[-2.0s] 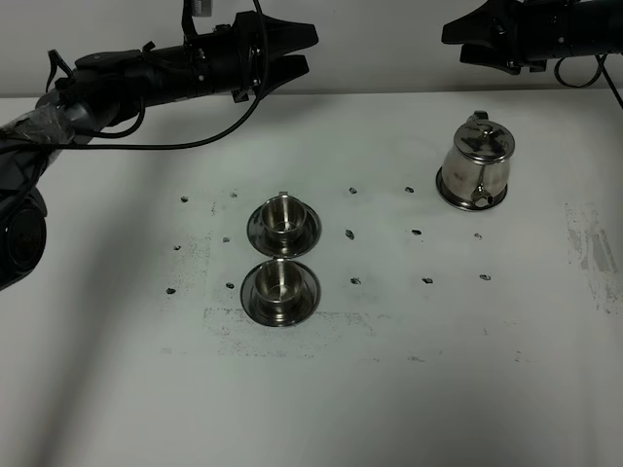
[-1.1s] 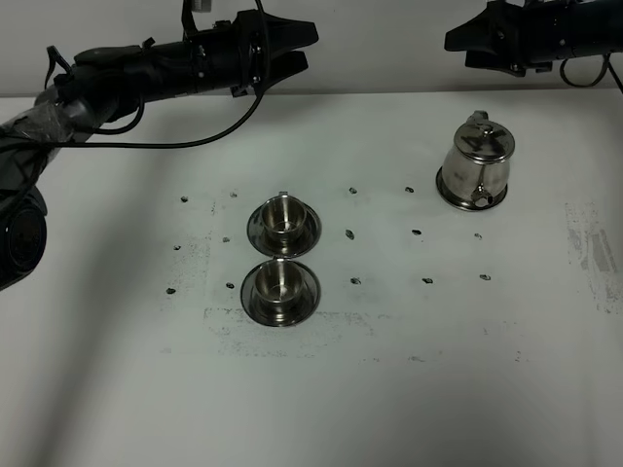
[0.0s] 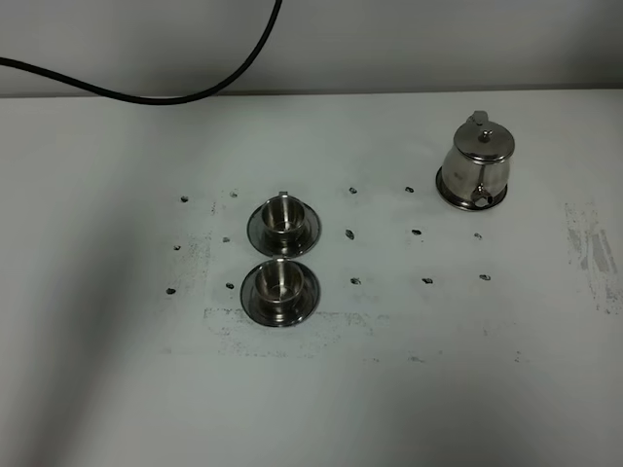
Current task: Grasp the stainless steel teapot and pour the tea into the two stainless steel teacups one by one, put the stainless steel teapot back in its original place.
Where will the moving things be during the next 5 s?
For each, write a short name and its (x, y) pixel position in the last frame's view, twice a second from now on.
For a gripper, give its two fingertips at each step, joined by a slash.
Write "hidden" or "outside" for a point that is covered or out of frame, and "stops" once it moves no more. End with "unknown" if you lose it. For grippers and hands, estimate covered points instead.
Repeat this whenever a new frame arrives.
left gripper: outside (162, 6)/(123, 9) (77, 92)/(52, 119) (6, 165)/(3, 220) outside outside outside outside outside outside outside
right gripper: outside outside outside (586, 48)/(583, 21) (574, 56)/(572, 28) (567, 61)/(564, 35) (543, 72)/(539, 43) (525, 79)/(522, 50) (516, 81)/(514, 54) (500, 93)/(501, 70) (464, 84)/(470, 68)

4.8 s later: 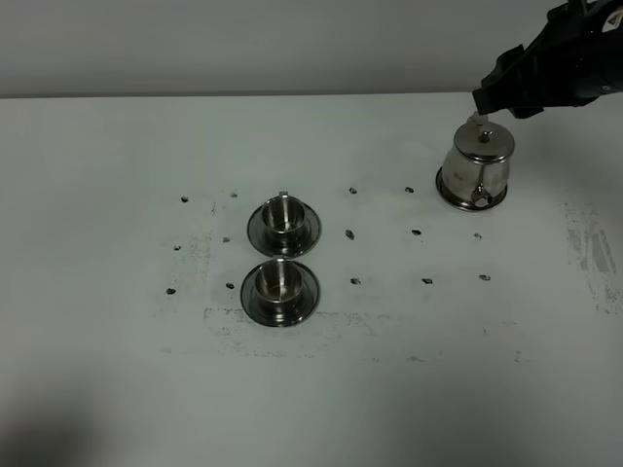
right gripper: (477, 104)/(484, 85) (447, 57)/(450, 47) (441, 74)/(445, 69) (435, 92)/(440, 91) (429, 109)/(435, 113) (446, 114)/(453, 118) (463, 119)/(470, 123) (482, 125)/(489, 129) (500, 129)/(508, 133) (513, 131)/(522, 135) (529, 108)/(537, 113)

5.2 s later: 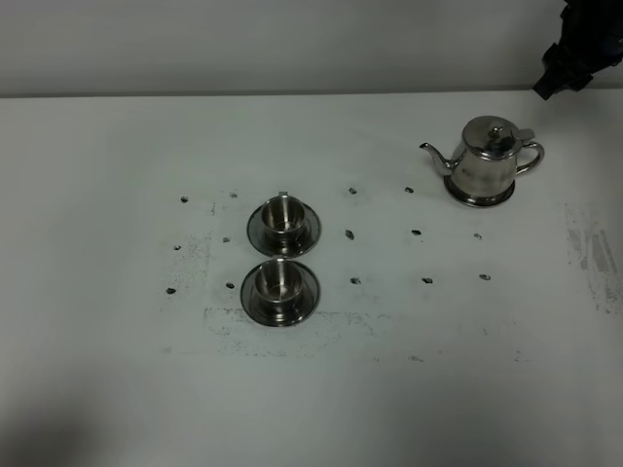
right gripper: (537, 91)/(545, 96) (539, 120)/(546, 127) (535, 140)/(542, 148) (529, 152)/(537, 158) (531, 166)/(539, 172) (529, 174)/(539, 182) (519, 153)/(535, 166) (505, 143)/(525, 159) (491, 154)/(512, 170) (478, 164)/(500, 180) (472, 171)/(497, 186)

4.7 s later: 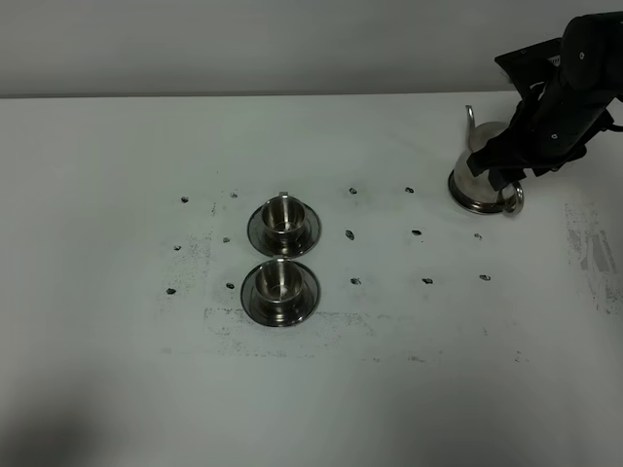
stainless steel teapot: (491, 164) (489, 162) (488, 160) (487, 159) (495, 138) (508, 117) (471, 141) (427, 170) (384, 181) (354, 171) (358, 176)
right gripper: (472, 168)/(494, 185) (472, 172)/(499, 186) (471, 177)/(504, 188) (473, 180)/(506, 188) (482, 159)/(515, 166) (498, 157)/(529, 161) (476, 182)/(498, 179) (449, 211)/(462, 199) (418, 213)/(424, 197) (393, 186)/(396, 172) (397, 180)/(398, 167)

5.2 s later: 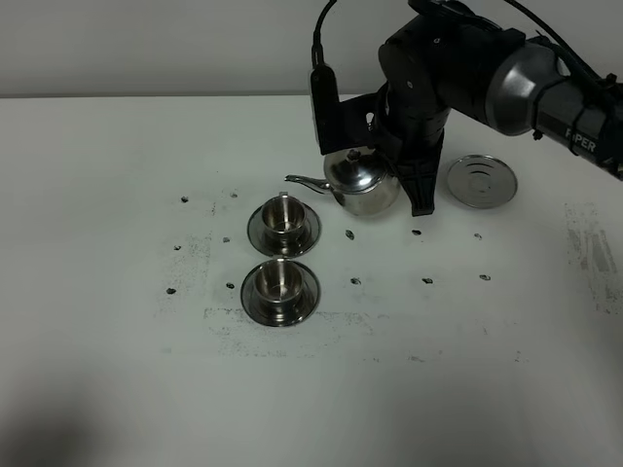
stainless steel teapot: (361, 179) (360, 187) (355, 179) (359, 173) (360, 168) (360, 163) (361, 160) (361, 160) (360, 160) (357, 164) (361, 172)
right gripper: (400, 179)/(400, 166) (399, 180)/(398, 168) (393, 169)/(392, 157) (394, 160)/(392, 148) (393, 153)/(391, 141) (392, 146)/(389, 135) (391, 142)/(388, 131) (391, 141)/(388, 130) (391, 143)/(388, 132) (390, 148)/(387, 137) (397, 160)/(394, 148)

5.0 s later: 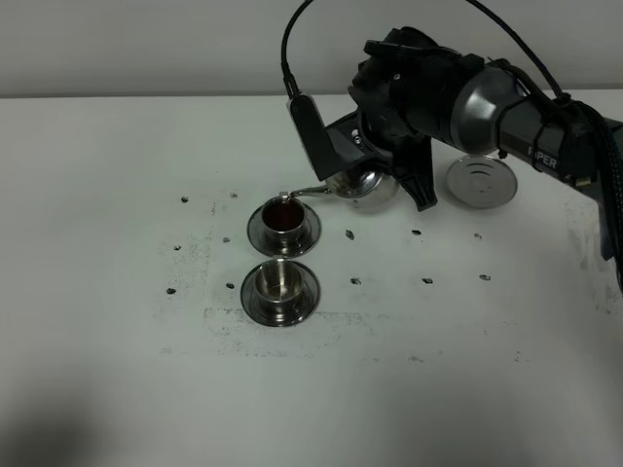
stainless steel teapot: (361, 173) (358, 180) (355, 187) (352, 194) (361, 210) (371, 225) (380, 241) (368, 232) (368, 239) (367, 239) (359, 230)
right gripper: (397, 161)/(395, 149) (391, 181)/(393, 168) (386, 200)/(391, 188) (380, 219)/(388, 207) (395, 228)/(400, 215) (410, 236)/(413, 223) (426, 244)/(425, 230) (414, 228)/(412, 215) (411, 226)/(408, 214) (406, 220)/(402, 208) (395, 208)/(391, 196)

